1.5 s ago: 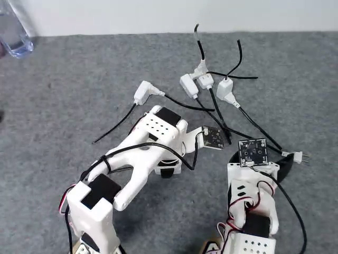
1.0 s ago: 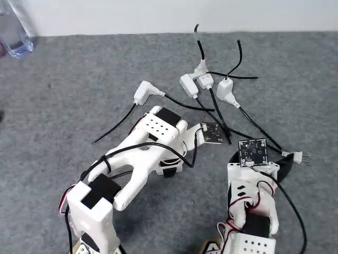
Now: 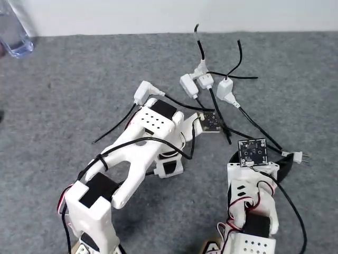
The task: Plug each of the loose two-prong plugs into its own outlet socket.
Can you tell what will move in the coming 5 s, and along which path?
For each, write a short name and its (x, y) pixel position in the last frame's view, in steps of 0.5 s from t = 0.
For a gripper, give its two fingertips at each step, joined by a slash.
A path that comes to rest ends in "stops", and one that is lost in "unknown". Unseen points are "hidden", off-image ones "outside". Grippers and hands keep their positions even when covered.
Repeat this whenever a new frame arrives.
white outlet socket with black cord: (169, 168) (169, 168) (169, 169) (170, 168) (171, 168) (168, 166) (165, 166) (163, 160) (162, 156) (161, 157) (159, 162)
left gripper: (170, 173)/(165, 157) (170, 175)/(166, 158) (170, 177)/(166, 159) (170, 181)/(166, 159) (173, 183)/(168, 159) (171, 183)/(166, 158) (166, 179)/(162, 157) (164, 165)/(159, 150) (167, 160)/(157, 147) (167, 165)/(157, 149) (162, 173)/(155, 154)

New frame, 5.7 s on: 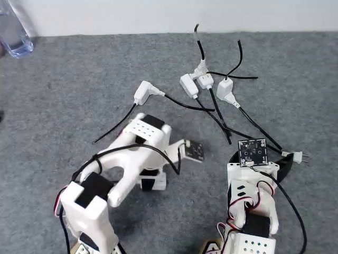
white outlet socket with black cord: (152, 182) (161, 180) (159, 171) stops
left gripper: (147, 190)/(151, 173) (156, 190)/(160, 171) (154, 182)/(157, 162) (161, 180)/(159, 158) (179, 155)/(168, 138) (169, 97)/(140, 85) (93, 66)/(55, 65) (47, 104)/(9, 116) (81, 139)/(46, 140) (101, 148)/(73, 144) (95, 156)/(71, 156)

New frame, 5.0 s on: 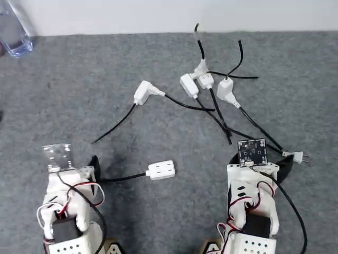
white two-prong plug with black cord: (294, 156) (294, 156) (294, 156) (294, 156) (294, 156) (294, 156) (292, 157) (285, 161) (279, 164) (275, 166) hidden
left gripper: (95, 156)/(71, 156) (96, 158)/(73, 158) (97, 160)/(74, 160) stops
right gripper: (239, 152)/(293, 155) (263, 158)/(307, 151) (287, 164)/(320, 148) (300, 168)/(325, 146) (296, 167)/(316, 148) (293, 167)/(307, 149) (288, 166)/(298, 150) (281, 164)/(292, 153) (275, 162)/(285, 156) (261, 161)/(271, 159) (237, 161)/(247, 163)

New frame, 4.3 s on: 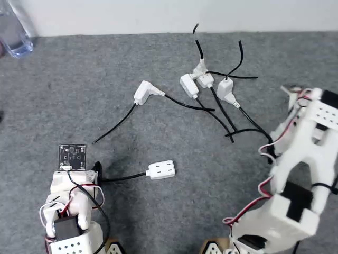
white two-prong plug with black cord: (275, 166) hidden hidden hidden (218, 179) (223, 186) (224, 188) (224, 189) (225, 190) (226, 192) (227, 189)
right gripper: (271, 161)/(281, 158) (247, 161)/(257, 161) (222, 161)/(232, 165) (219, 161)/(231, 167) (227, 157)/(245, 160) (250, 154)/(275, 147) (253, 171)/(267, 152) (235, 190)/(237, 167) (234, 193)/(234, 173) (232, 196)/(231, 178) (230, 194)/(229, 179)

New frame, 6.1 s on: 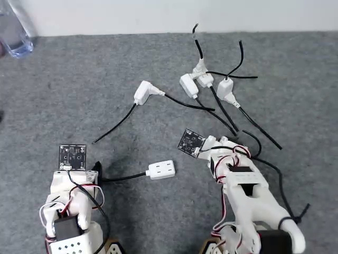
white two-prong plug with black cord: (229, 170) (226, 163) (222, 156) (219, 148) (219, 148) (219, 151) (216, 154) (213, 156) (212, 157) (212, 155) (212, 153)
right gripper: (227, 176)/(232, 165) (224, 168)/(230, 158) (222, 161)/(227, 151) (220, 154)/(224, 144) (221, 154)/(225, 144) (220, 157)/(224, 146) (218, 160)/(221, 150) (215, 162)/(218, 152) (214, 162)/(218, 152) (213, 161)/(217, 151) (213, 159)/(217, 149)

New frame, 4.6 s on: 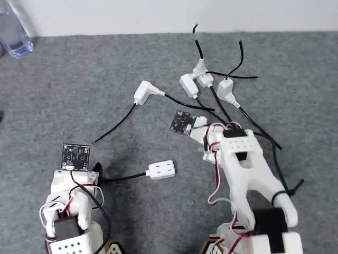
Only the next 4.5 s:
white two-prong plug with black cord: (212, 154) (212, 153) (214, 156) (214, 165) (209, 158) (226, 151) (243, 143) (269, 125) (264, 126) (238, 137)
right gripper: (213, 160)/(217, 150) (213, 159)/(217, 149) (214, 162)/(218, 152) (215, 170)/(218, 160) (211, 164)/(214, 154) (226, 156)/(231, 147) (240, 147)/(249, 141) (265, 129)/(278, 123) (259, 131)/(272, 125) (234, 141)/(245, 134)

